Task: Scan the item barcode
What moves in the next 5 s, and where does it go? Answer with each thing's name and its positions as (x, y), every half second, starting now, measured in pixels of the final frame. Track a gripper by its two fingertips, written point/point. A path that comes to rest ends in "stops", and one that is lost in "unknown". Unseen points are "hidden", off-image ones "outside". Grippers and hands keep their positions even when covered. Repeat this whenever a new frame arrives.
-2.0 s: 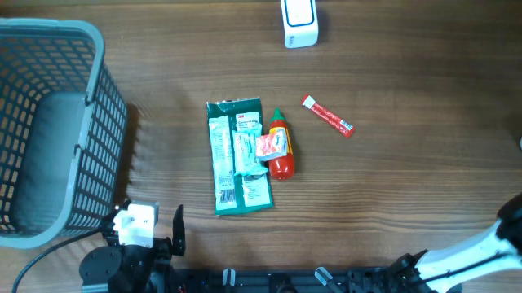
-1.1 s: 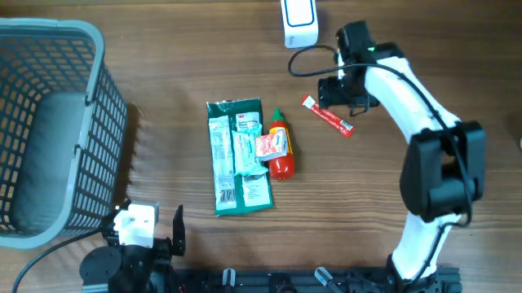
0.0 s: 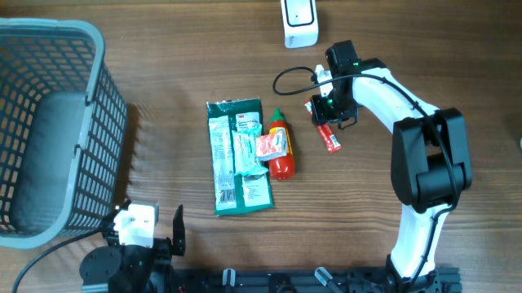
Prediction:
red stick sachet: (323, 127) (309, 138) (303, 149) (297, 156) (298, 145) (306, 81) hidden hidden hidden hidden (362, 11)
robot's right gripper: (314, 121)/(323, 120) (306, 128)/(306, 128) (314, 139)/(315, 139) (298, 147)/(298, 147) (307, 141)/(307, 141) (316, 49)/(317, 49) outside outside outside outside outside

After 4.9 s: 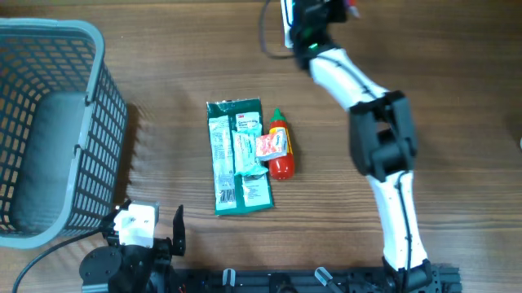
red stick sachet: (351, 5) (438, 53) (508, 91) stops
small pink and white packet: (272, 146) (272, 146) (272, 146) (272, 146) (273, 146) (273, 144) (239, 136) (233, 166) (238, 175) (238, 132) (252, 74)
robot's right gripper: outside (507, 57)/(511, 59) (441, 39)/(474, 64) (287, 127)/(323, 132) (270, 149)/(294, 150) (278, 147)/(280, 147) (251, 117)/(252, 116) (241, 162)/(239, 159) (247, 175)/(245, 172) (241, 122)/(241, 119) (260, 83)/(262, 84)

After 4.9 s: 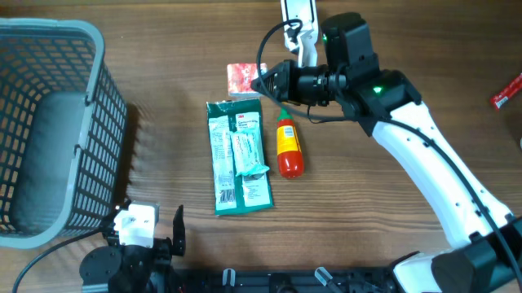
small pink and white packet: (247, 79) (272, 54) (282, 24) (309, 3) (294, 5) (326, 38) hidden (507, 155) stops
robot's right gripper: (255, 86)/(256, 86) (292, 64)/(293, 66) (289, 30)/(288, 33) (306, 11)/(305, 13) (293, 14)/(292, 16) (338, 43)/(338, 45) (506, 109)/(506, 112) outside (356, 67)/(382, 91) (277, 143)/(315, 144) (274, 147)/(312, 143)

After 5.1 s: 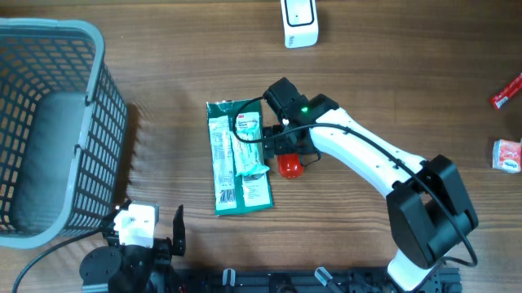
red sauce bottle with green cap: (289, 145) (289, 145) (289, 145) (291, 145) hidden (290, 79) (209, 95) (209, 135) (226, 92) (269, 27) (294, 15)
robot's right gripper: (271, 149)/(309, 146) (287, 113)/(308, 149) (285, 131)/(322, 137) (279, 166)/(311, 163) (289, 163)/(311, 159) (289, 102)/(311, 90) (232, 123)/(246, 90) (243, 153)/(245, 119) (250, 122)/(259, 96) (276, 50)/(276, 52) (291, 32)/(294, 40)

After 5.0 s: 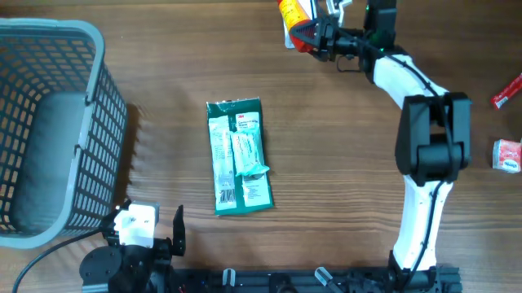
red sauce bottle with green cap: (294, 15) (316, 10) (380, 6) hidden hidden hidden (514, 108) stops
robot's right gripper: (291, 32)/(294, 40) (295, 33)/(297, 40) (398, 23)/(394, 26) outside outside (508, 26)/outside (514, 96)/outside (509, 49)/outside (300, 72)/(339, 83) (232, 153)/(251, 144) (247, 153)/(249, 152)

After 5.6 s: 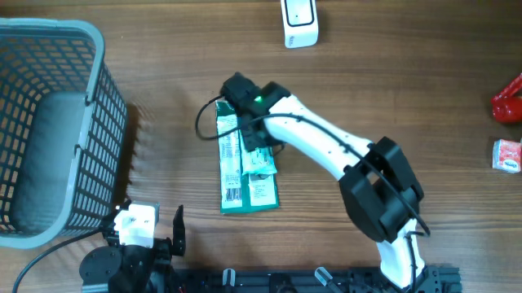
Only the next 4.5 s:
light teal wipes packet: (257, 151) (257, 151) (258, 151) (266, 156) (266, 156) (255, 148) (244, 141) (240, 149) (241, 168) (257, 190)
green 3M gloves package: (246, 155) (246, 155) (246, 155) (254, 159) (254, 159) (248, 161) (241, 163) stops
robot's right gripper: (255, 142)/(275, 137) (243, 147)/(263, 143) (238, 154)/(258, 150) (245, 158)/(268, 155) (248, 155)/(271, 153) (264, 155)/(268, 155) (241, 145)/(245, 144) (227, 141)/(229, 143) (240, 168)/(241, 170) (254, 188)/(255, 189)

